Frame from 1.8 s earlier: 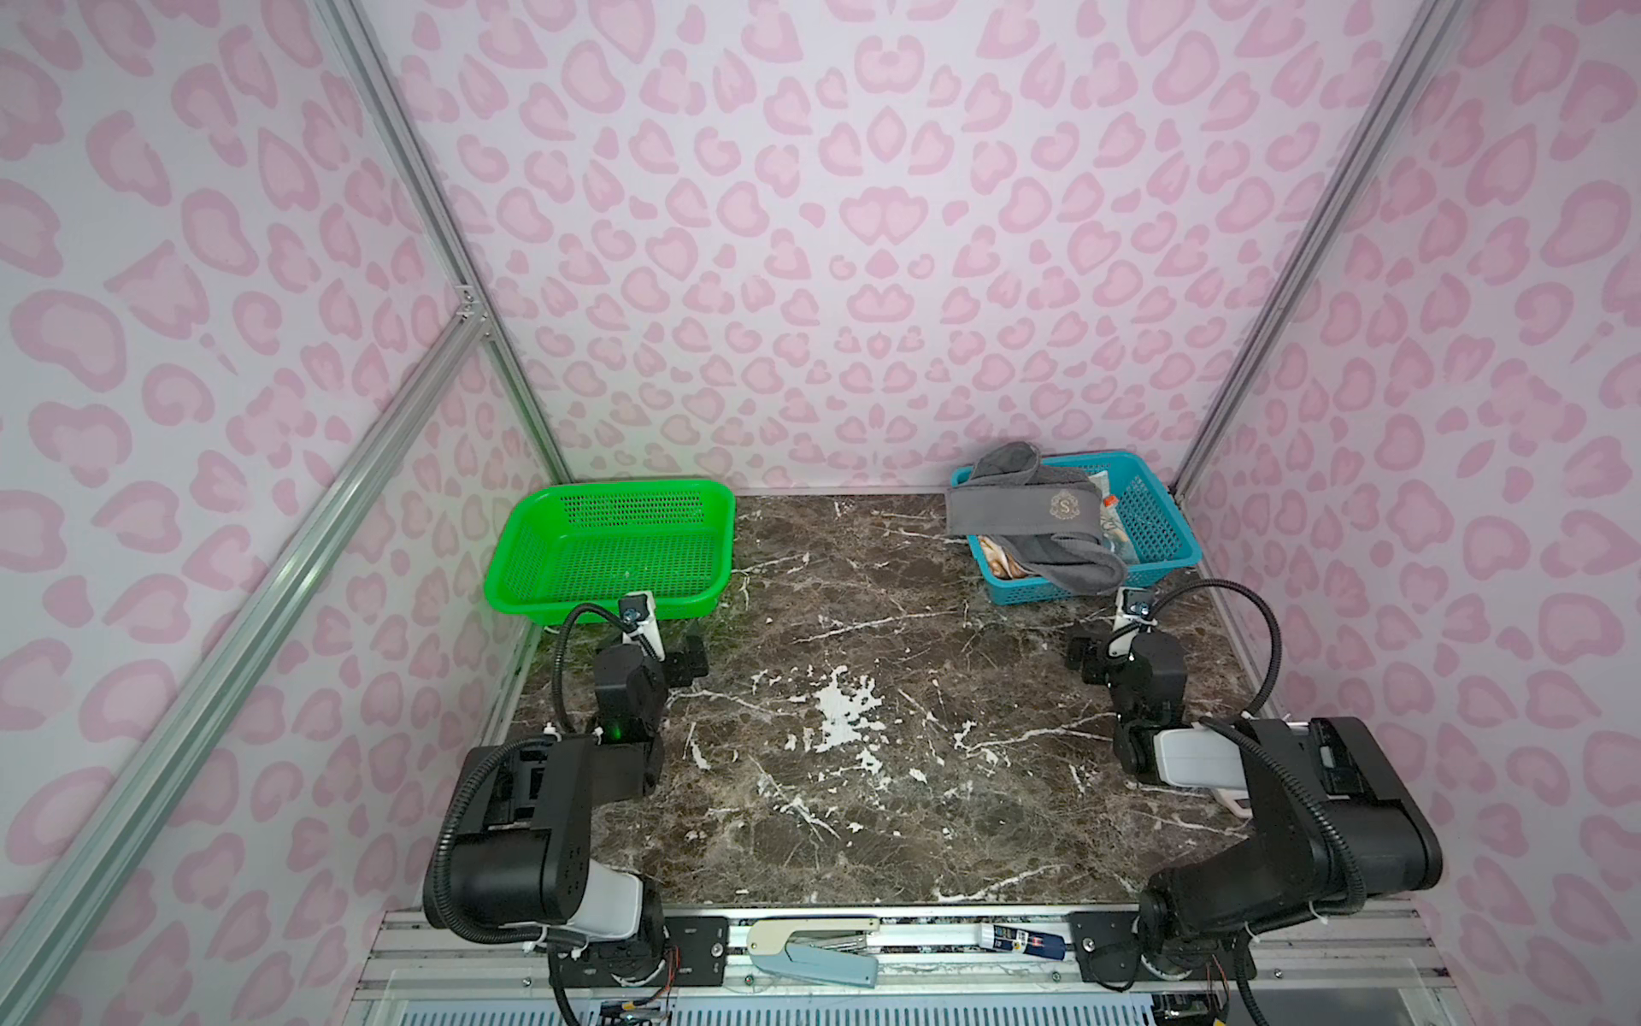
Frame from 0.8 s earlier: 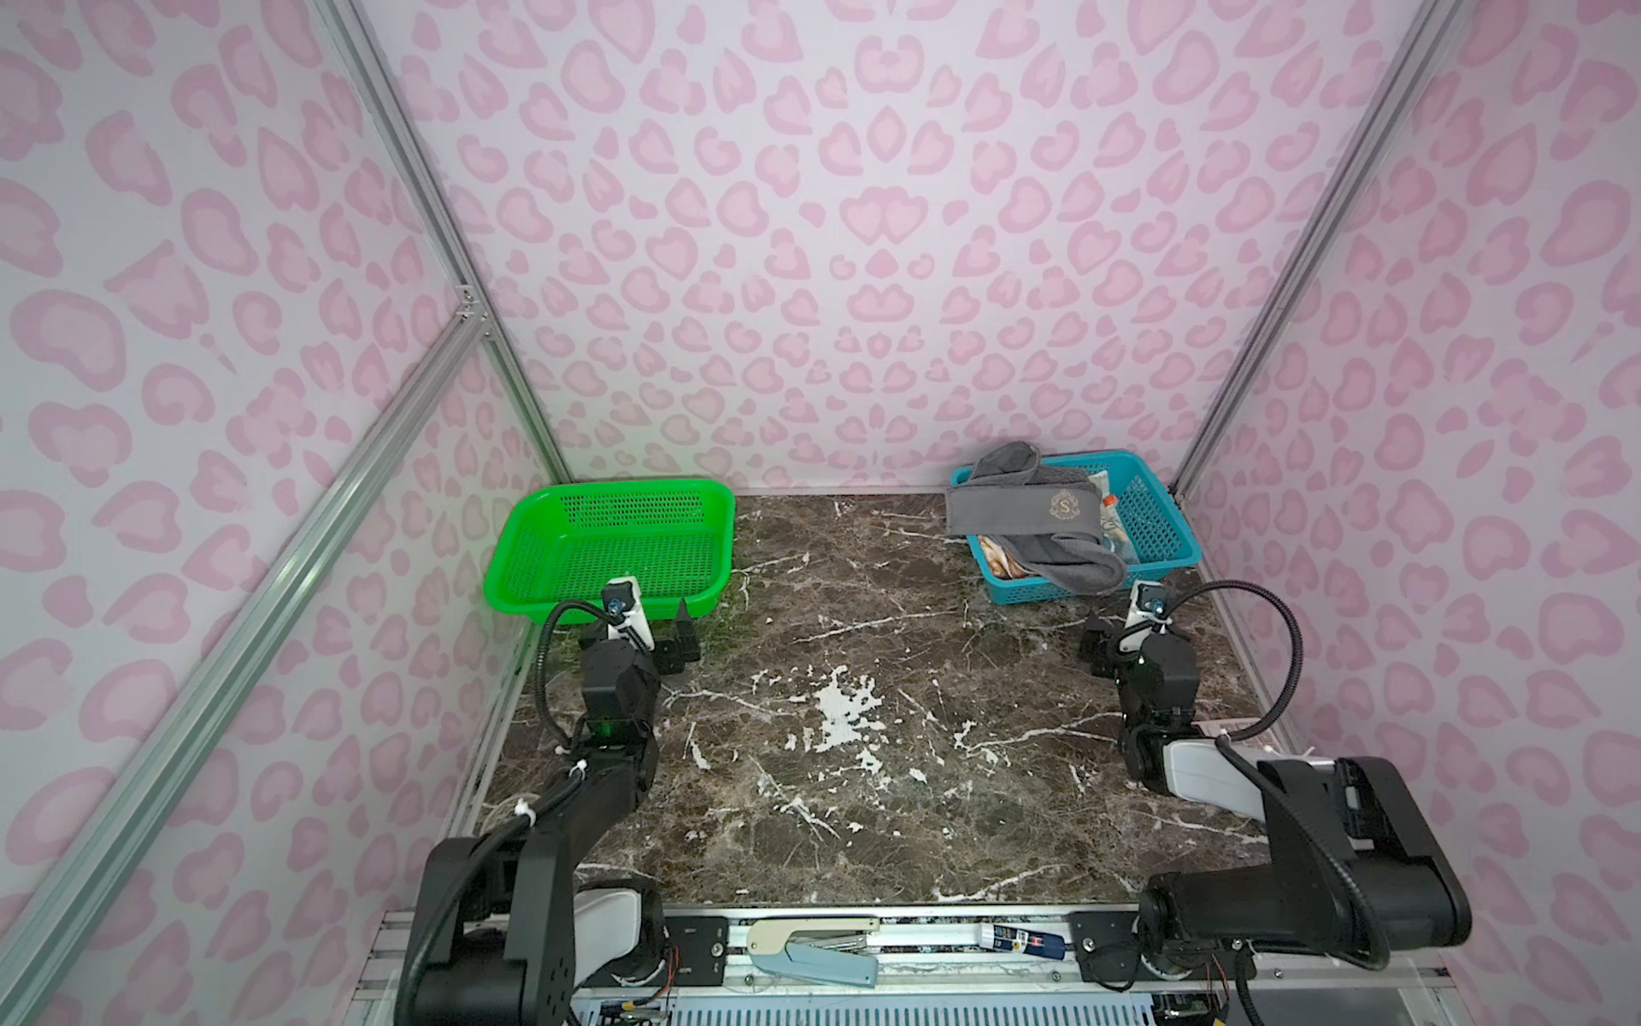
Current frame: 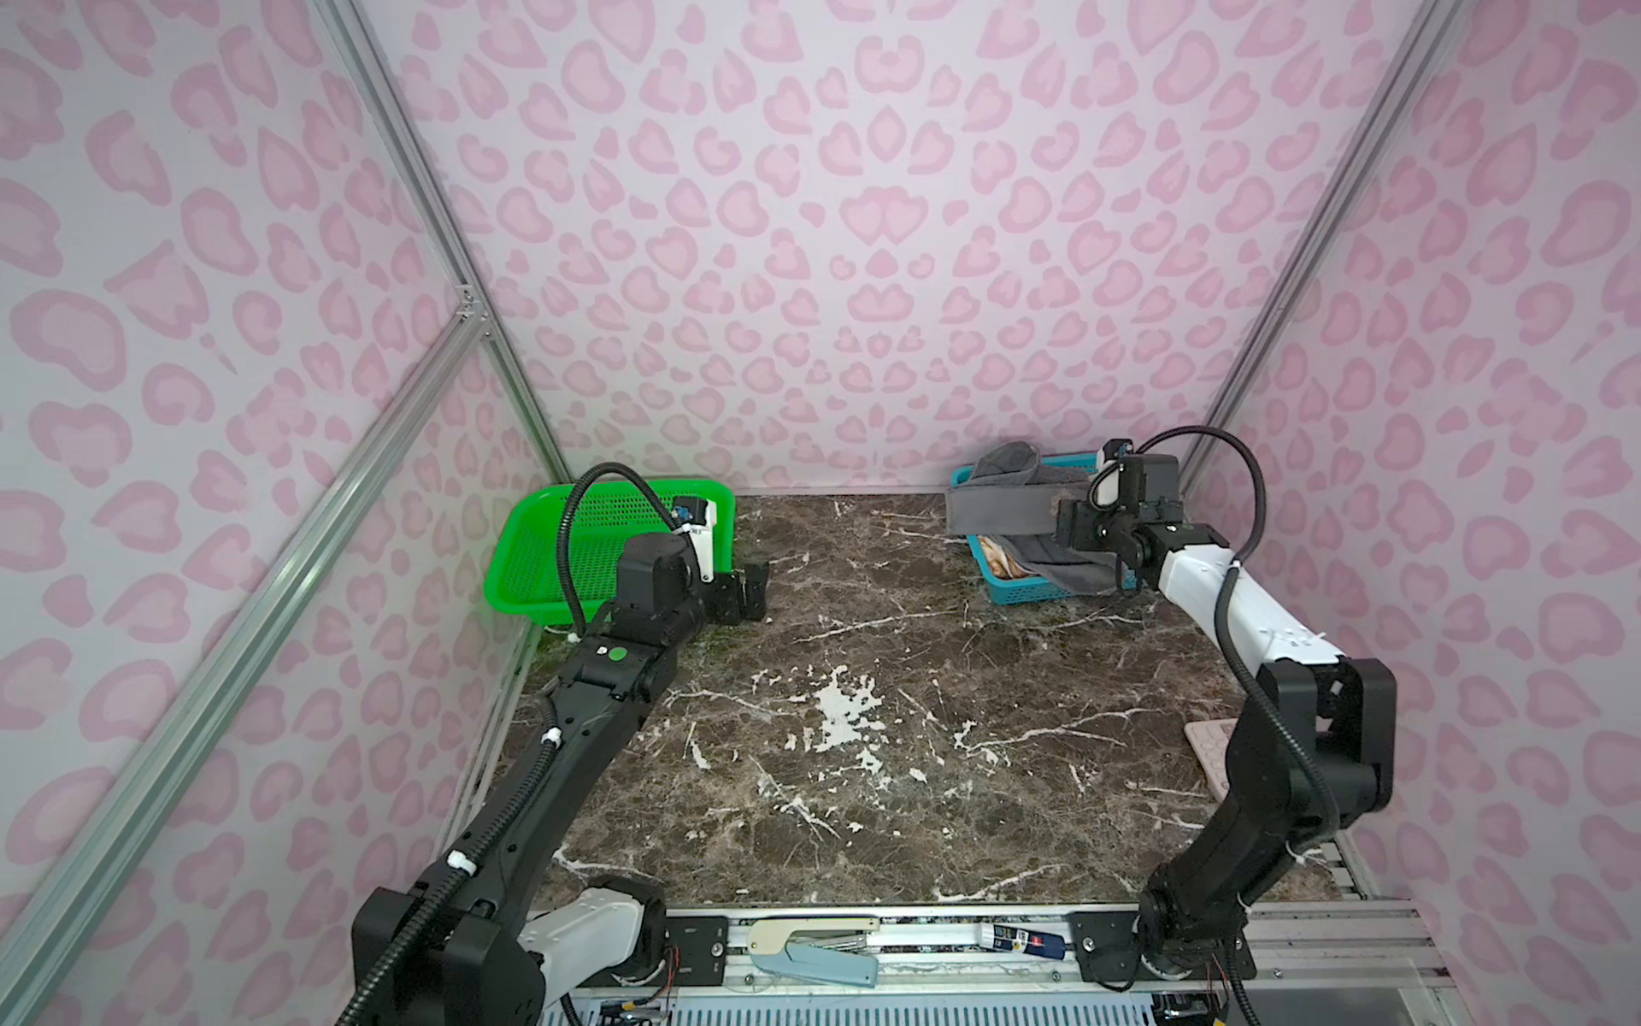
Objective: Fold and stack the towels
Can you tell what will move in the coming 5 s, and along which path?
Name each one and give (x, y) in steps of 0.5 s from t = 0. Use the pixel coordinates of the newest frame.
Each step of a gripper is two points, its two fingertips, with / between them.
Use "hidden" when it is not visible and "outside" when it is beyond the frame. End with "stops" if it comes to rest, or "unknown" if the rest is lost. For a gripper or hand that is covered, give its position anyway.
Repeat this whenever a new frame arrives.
gray towel: (1036, 513) (1036, 513) (1028, 507) (958, 518) (908, 580) (909, 592) (921, 589) (921, 595) (913, 608) stops
robot's left gripper: (696, 561)/(760, 565) (742, 565)/(803, 570) (754, 544)/(813, 548) (760, 512)/(819, 519) (765, 559)/(822, 562) (778, 591)/(832, 589) (792, 597)/(844, 595) (811, 603)/(859, 595) (829, 622)/(872, 611) (840, 605)/(874, 598) (847, 581)/(848, 581)
robot's right gripper: (1059, 518)/(1118, 519) (1055, 525)/(1072, 527) (1071, 461)/(1074, 461) (994, 396)/(997, 395) (924, 517)/(927, 517) (940, 537)/(943, 537) (966, 538)/(969, 539) (941, 552)/(943, 552) (930, 573)/(932, 573) stops

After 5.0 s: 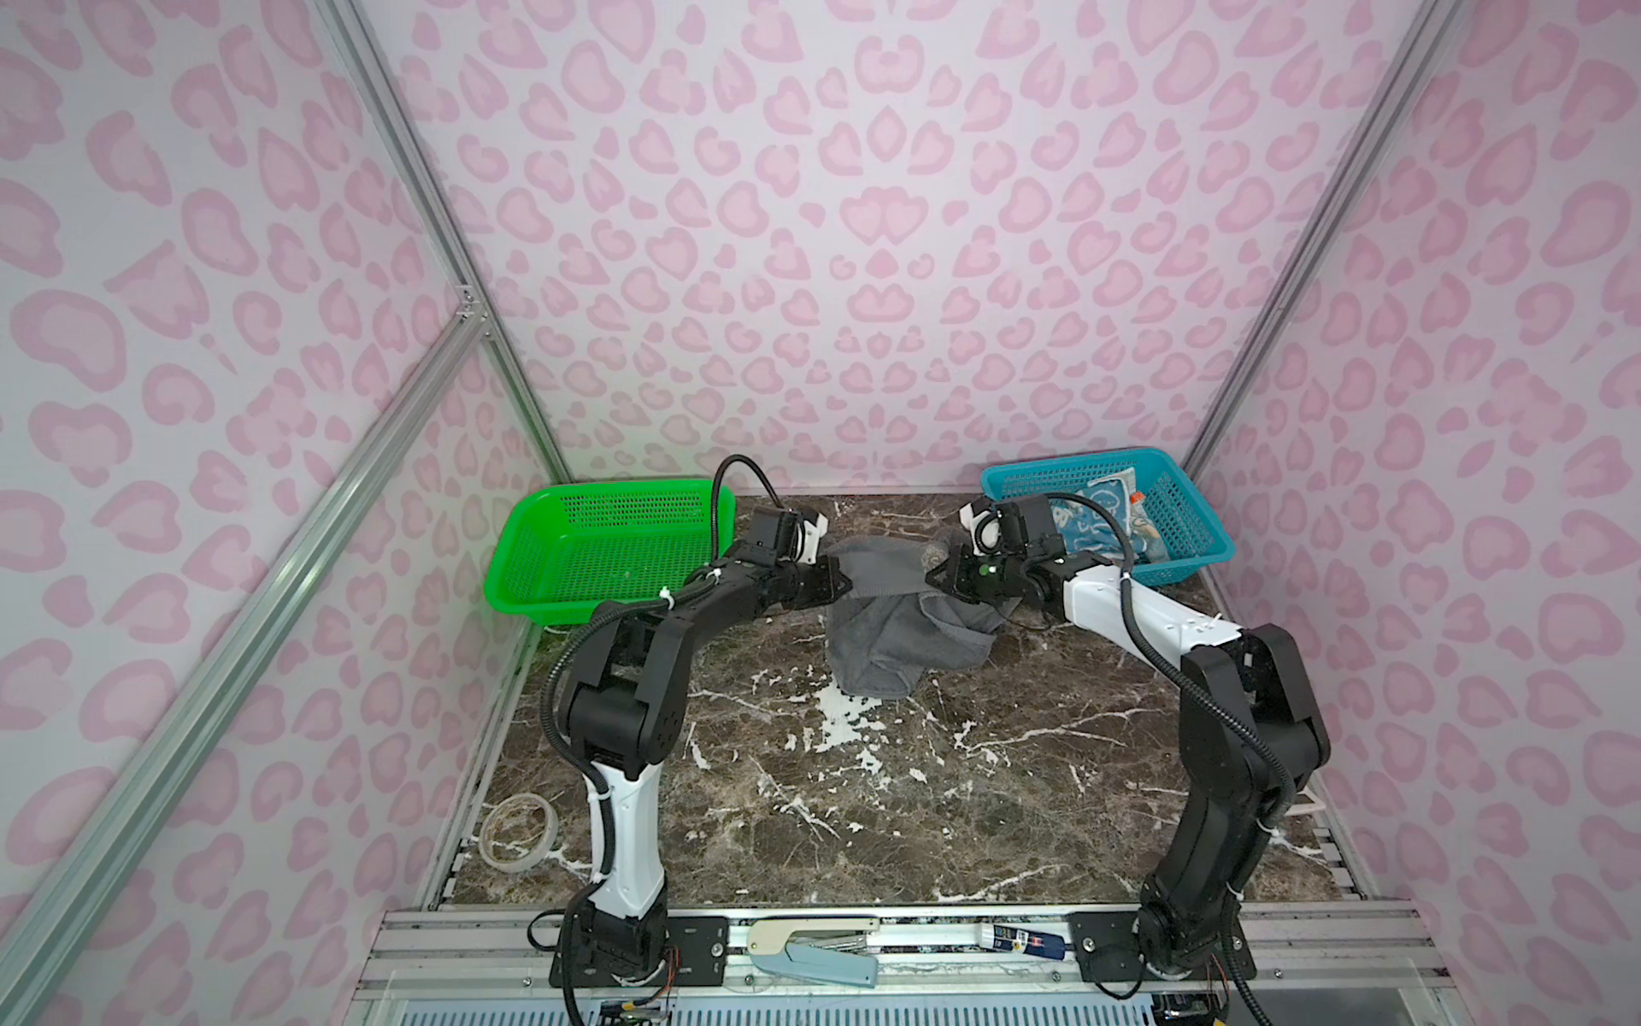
gray towel: (905, 613) (882, 608) (874, 626) (862, 623) (860, 623) (856, 622) (854, 609) (863, 607) (868, 630) stops
robot's left gripper: (847, 581)/(848, 581) (815, 542)/(815, 542) (770, 608)/(771, 608) (754, 589)/(754, 589) (754, 588)/(755, 588) (756, 590)/(757, 590) (755, 588)/(756, 588) (752, 548)/(753, 548) (758, 582)/(759, 582) stops
robot's right gripper: (928, 578)/(930, 579) (914, 589)/(937, 591) (959, 651)/(993, 649) (936, 696)/(955, 693) (953, 665)/(981, 660) (920, 610)/(953, 621) (920, 595)/(922, 595) (956, 564)/(958, 564) (983, 640)/(1011, 640) (948, 646)/(985, 646) (943, 636)/(959, 637)

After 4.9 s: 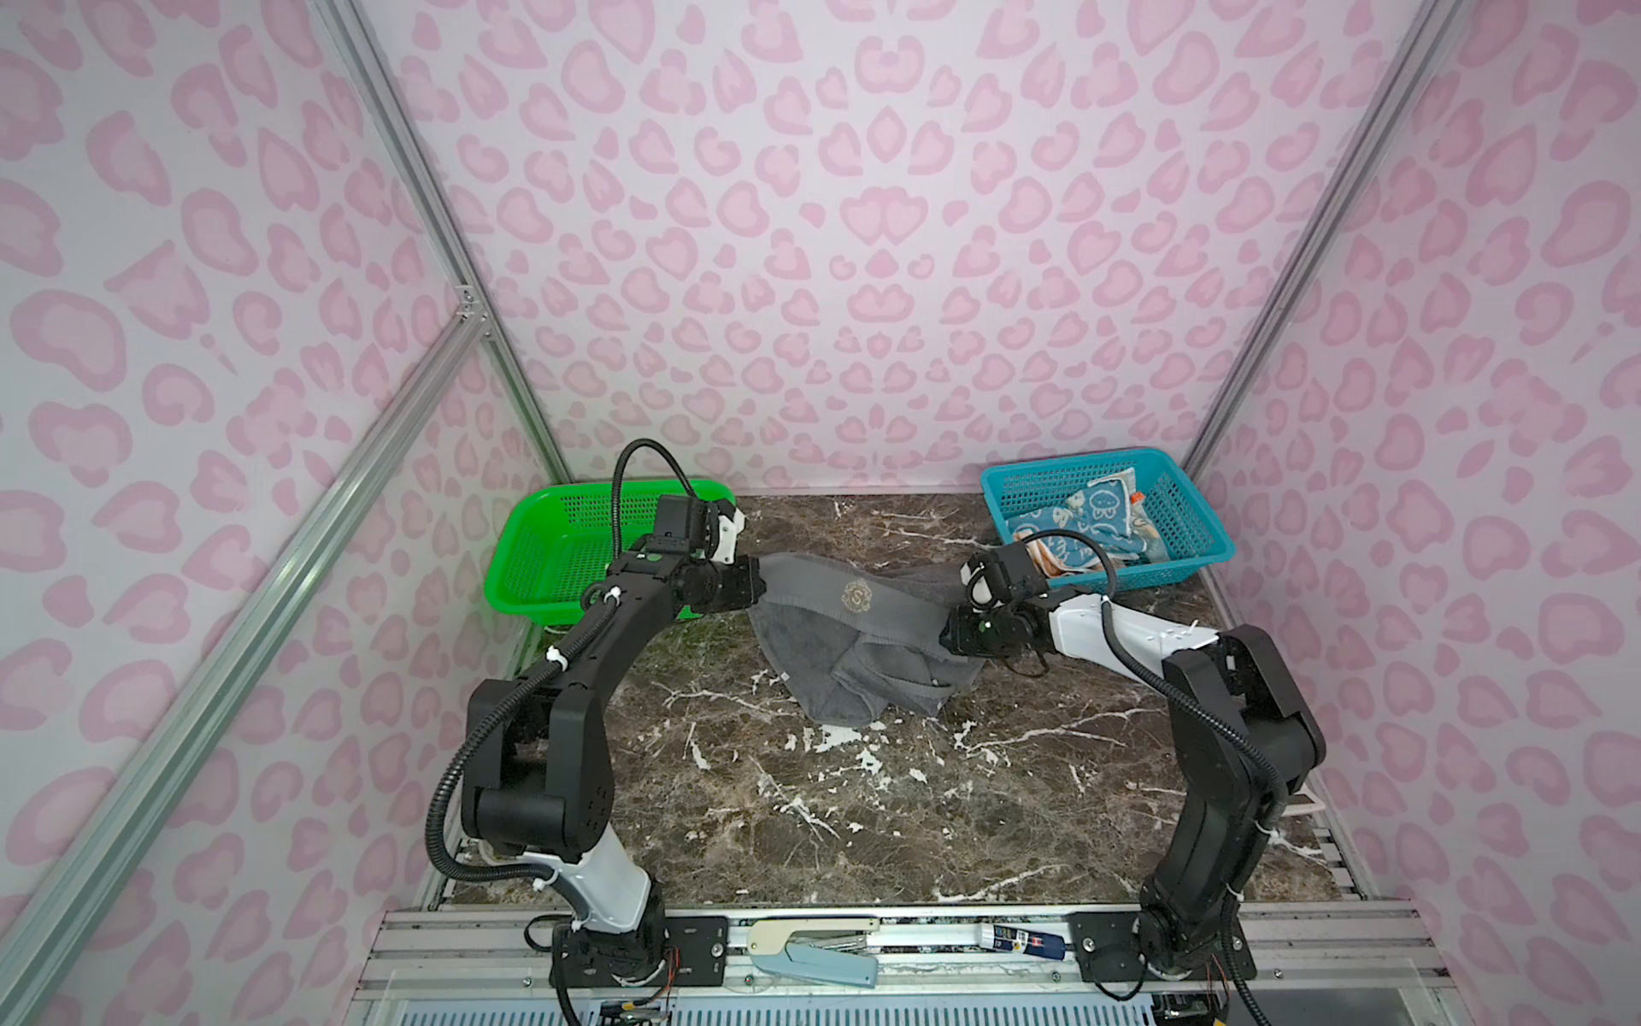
robot's left gripper: (761, 585)/(761, 585) (761, 577)/(762, 577) (761, 558)/(762, 557) (766, 560)/(766, 560) (768, 563)/(769, 563) (783, 542)/(784, 542) stops
robot's right gripper: (940, 640)/(963, 642) (956, 621)/(958, 621) (965, 593)/(976, 593) (945, 608)/(965, 608) (916, 647)/(947, 641) (854, 621)/(886, 599) (850, 596)/(886, 579) (920, 609)/(956, 599) (919, 631)/(953, 617) (924, 644)/(958, 626) (915, 644)/(949, 621)

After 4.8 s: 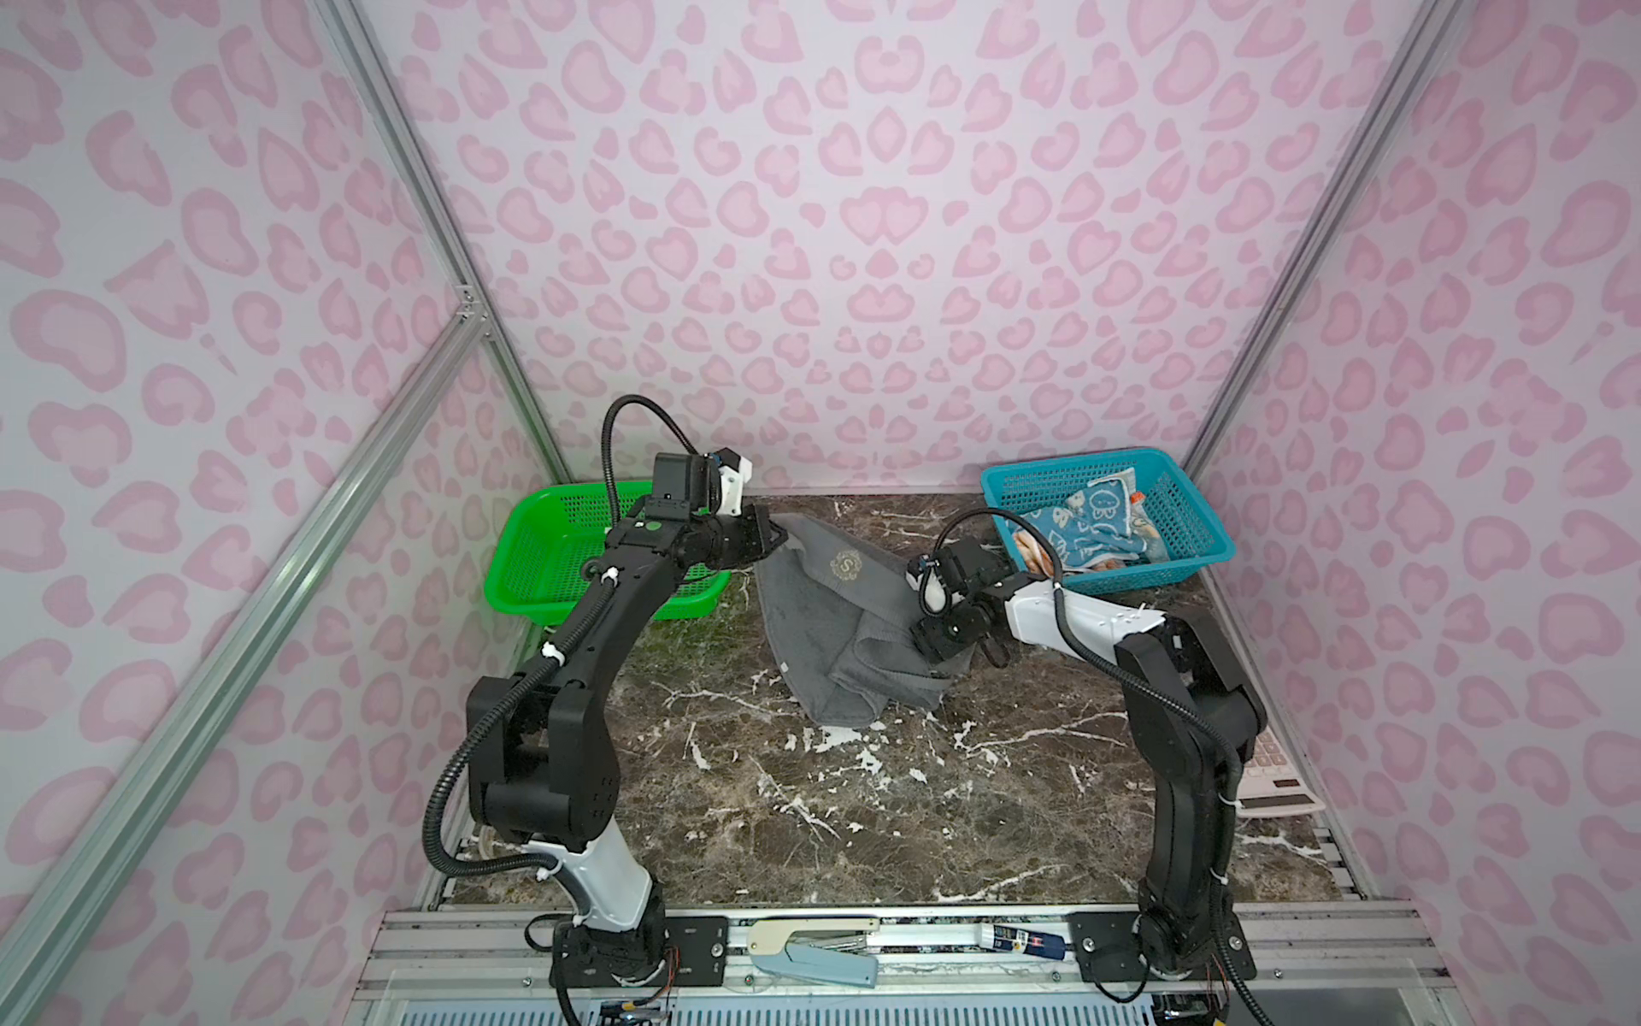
gray towel: (854, 621) (854, 618) (856, 618) (867, 610) (889, 585) (887, 580) (869, 505) (859, 469) (859, 505) (859, 540) (862, 584)
robot's left gripper: (782, 534)/(782, 534) (782, 536)/(783, 535) (782, 535)/(783, 535) (782, 514)/(783, 514) (765, 460)/(766, 460) (763, 481)/(764, 482) (765, 351)/(766, 351) (717, 387)/(718, 388) (699, 383)/(701, 384) (751, 315)/(753, 316) (770, 438)/(771, 438)
robot's right gripper: (917, 646)/(953, 623) (922, 635)/(935, 625) (932, 621)/(939, 617) (950, 582)/(952, 581) (1024, 477)/(1026, 476) (1049, 493)/(1052, 493) (1005, 354)/(1007, 353) (1087, 366)/(1090, 364) (1161, 355)/(1165, 354) (1059, 329)/(1062, 328) (1020, 455)/(1022, 454)

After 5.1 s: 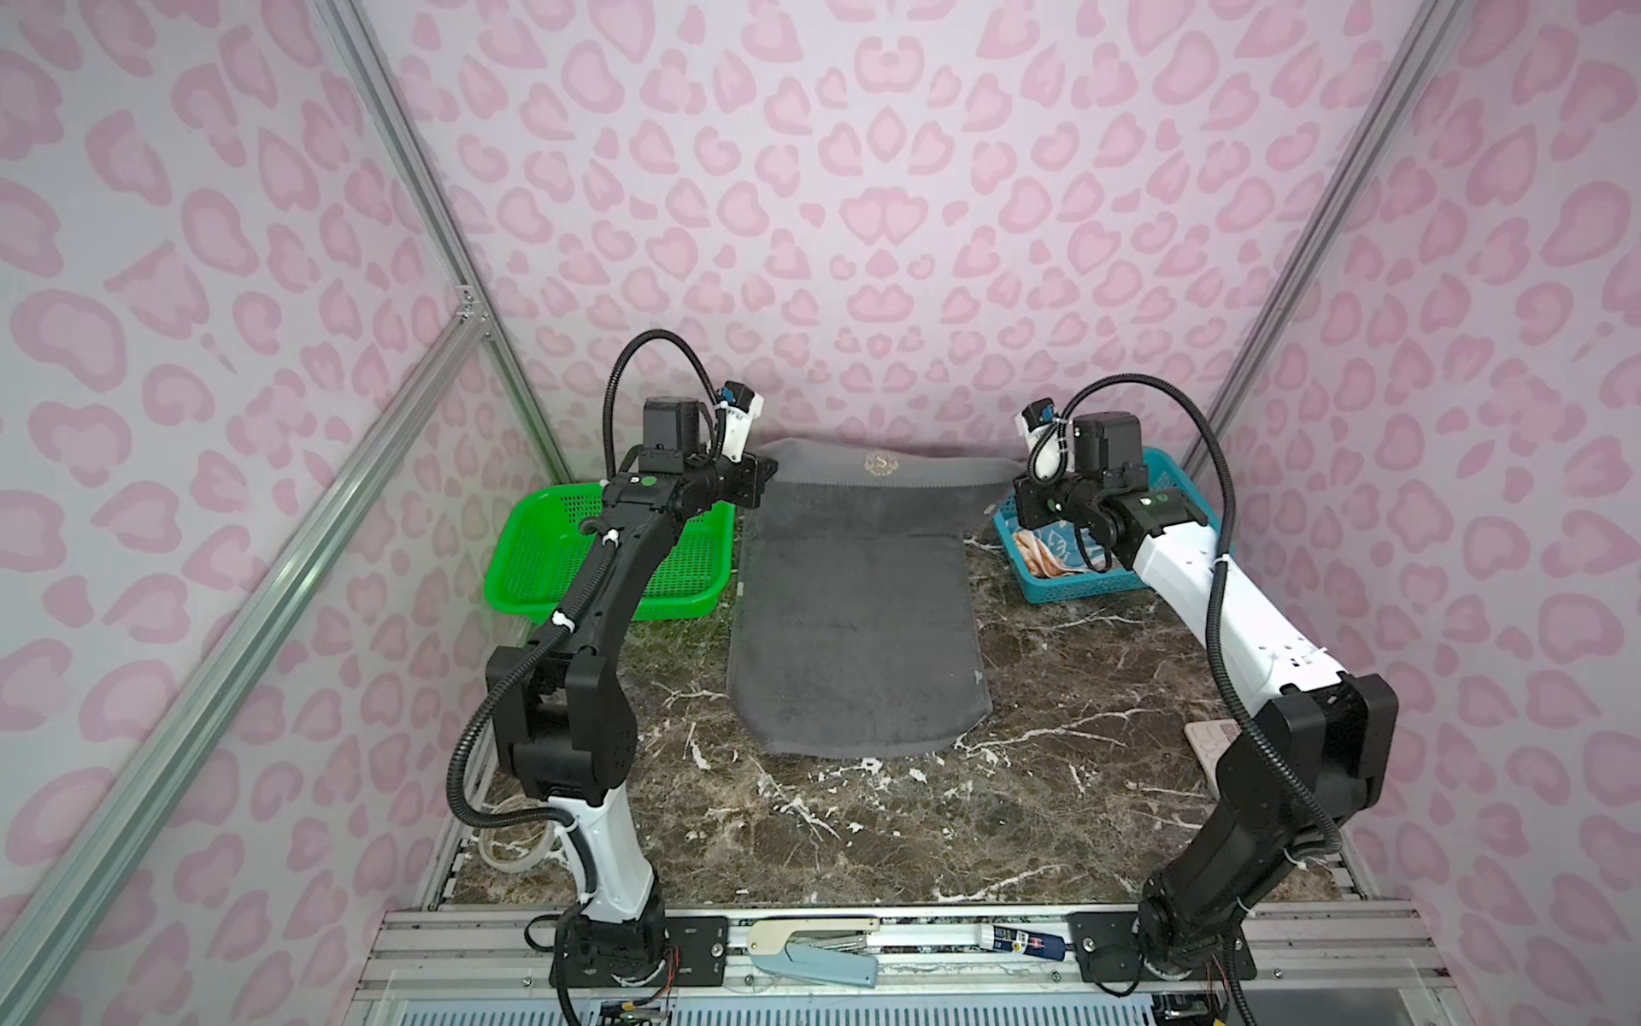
gray towel: (864, 595) (864, 641) (859, 644) stops
robot's left gripper: (770, 464)/(771, 464) (761, 570)/(762, 570) (755, 627)/(756, 627) (760, 683)/(761, 683) (756, 695)/(757, 695) (744, 732)/(765, 725) (739, 695)/(777, 684) (785, 685)/(812, 676) (796, 691)/(813, 684) (770, 674)/(807, 662) (777, 743)/(804, 730)
robot's right gripper: (1017, 482)/(1019, 482) (996, 601)/(998, 600) (991, 659)/(992, 659) (989, 702)/(991, 701) (992, 713)/(994, 712) (977, 749)/(995, 739) (979, 732)/(1016, 732) (950, 707)/(977, 712) (957, 693)/(980, 705) (940, 714)/(957, 712) (916, 707)/(918, 707)

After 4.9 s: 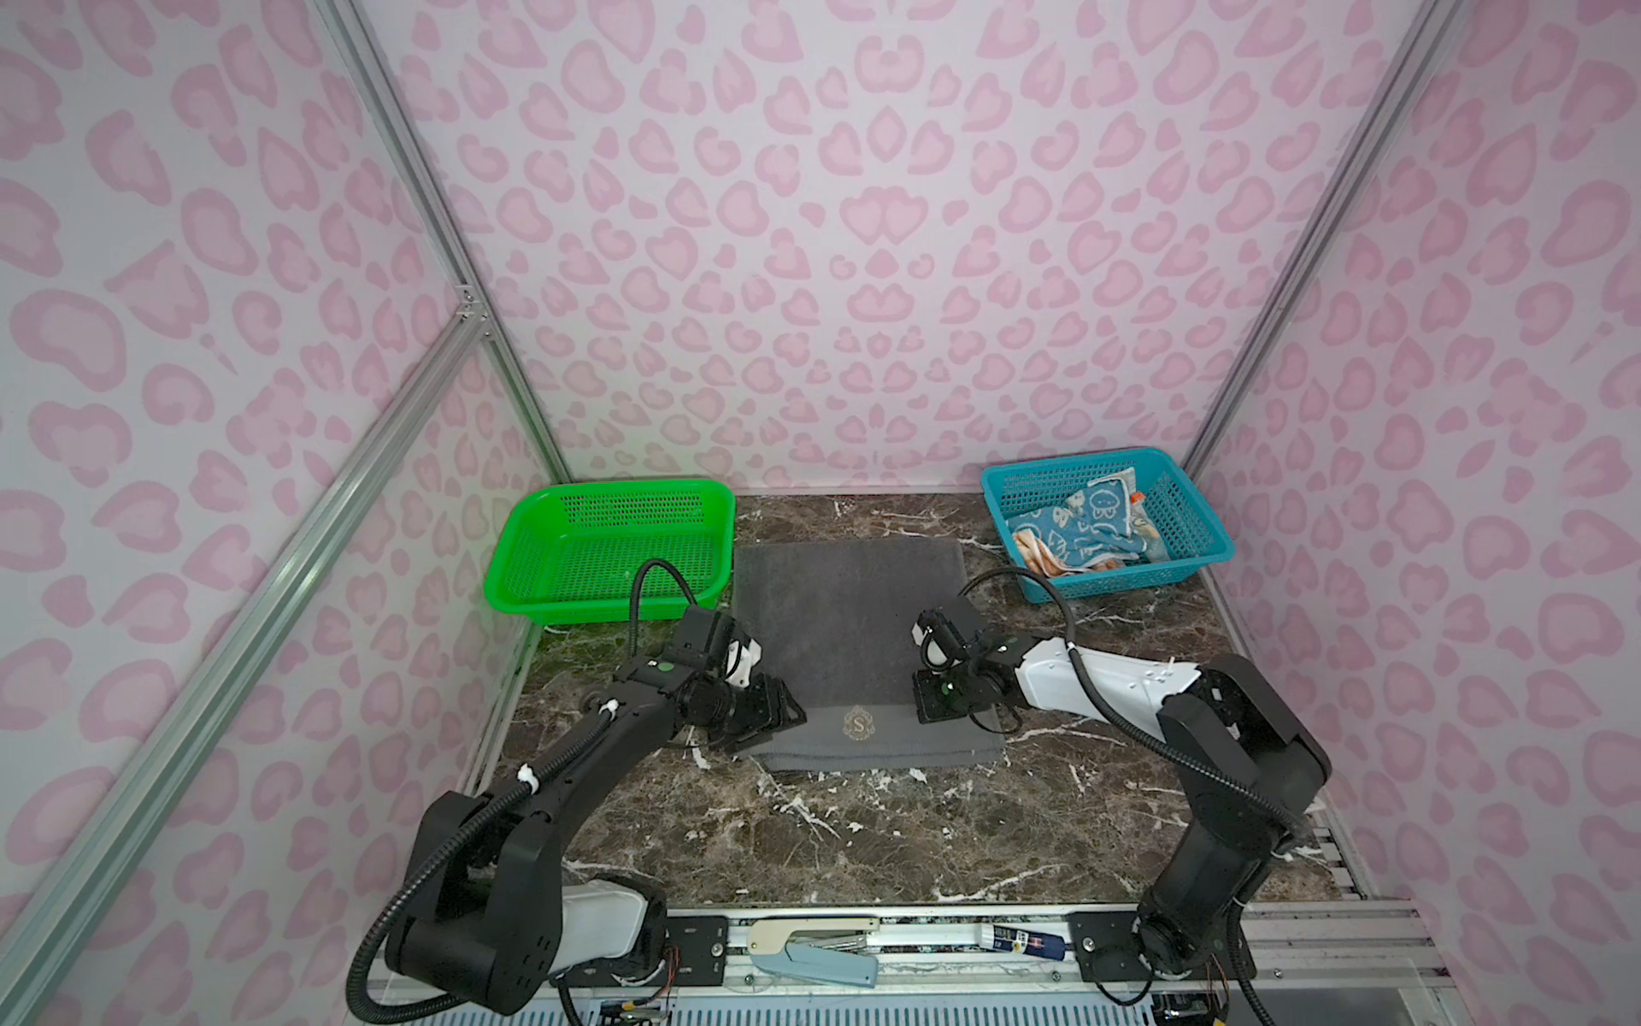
robot's left gripper: (774, 730)/(803, 716) (792, 782)/(817, 771) (776, 767)/(805, 755) (763, 727)/(794, 715) (735, 729)/(773, 708) (680, 711)/(722, 680) (665, 719)/(706, 688) (667, 721)/(708, 690) (670, 717)/(712, 687) (705, 702)/(744, 681) (752, 722)/(773, 713)
robot's right gripper: (918, 706)/(920, 706) (912, 702)/(914, 702) (915, 701)/(917, 702) (941, 710)/(943, 710) (890, 725)/(923, 704) (792, 779)/(814, 738) (789, 776)/(801, 752) (804, 748)/(806, 746) (782, 765)/(799, 749) (874, 715)/(895, 700) (963, 737)/(984, 727)

